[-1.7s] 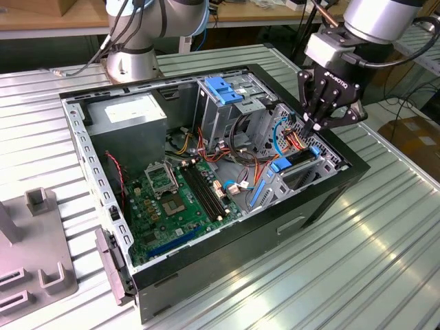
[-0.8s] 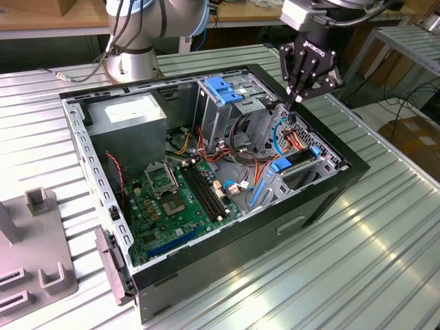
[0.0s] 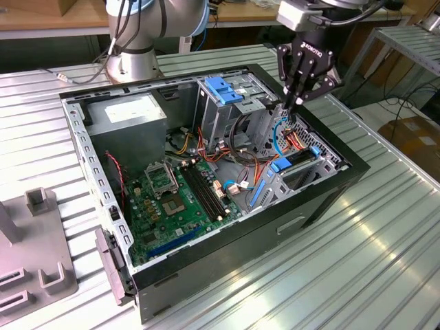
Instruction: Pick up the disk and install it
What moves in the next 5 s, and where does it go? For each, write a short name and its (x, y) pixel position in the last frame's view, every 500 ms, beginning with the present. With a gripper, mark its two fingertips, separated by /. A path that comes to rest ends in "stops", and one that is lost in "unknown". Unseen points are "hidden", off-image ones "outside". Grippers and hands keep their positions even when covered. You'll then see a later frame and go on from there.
gripper: (291, 109)/(291, 109) (285, 106)/(295, 114) (286, 109)/(296, 116) (291, 115)/(296, 119) (295, 119)/(295, 119) (295, 119)/(295, 120) (294, 119)/(297, 121) (295, 120)/(299, 122) (297, 122)/(300, 124) (298, 125)/(300, 126) (293, 123)/(295, 125)

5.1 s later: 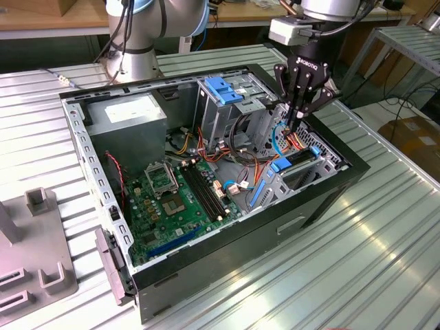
gripper: (293, 123)/(295, 125) (293, 125)/(295, 127) (293, 126)/(296, 127) (293, 126)/(296, 127) (294, 127)/(297, 128) (295, 130)/(298, 131) (293, 129)/(296, 131) (293, 130)/(296, 132) stops

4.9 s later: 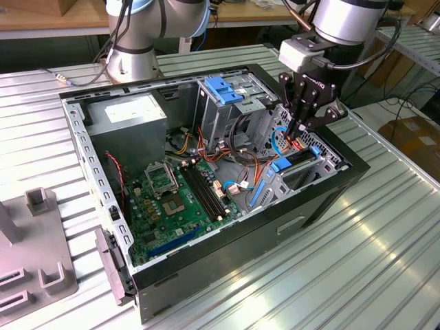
gripper: (293, 133)/(296, 135) (295, 137)/(298, 139) (296, 139)/(298, 141) (297, 141)/(299, 143) (298, 143)/(300, 146) (298, 145)/(300, 147) stops

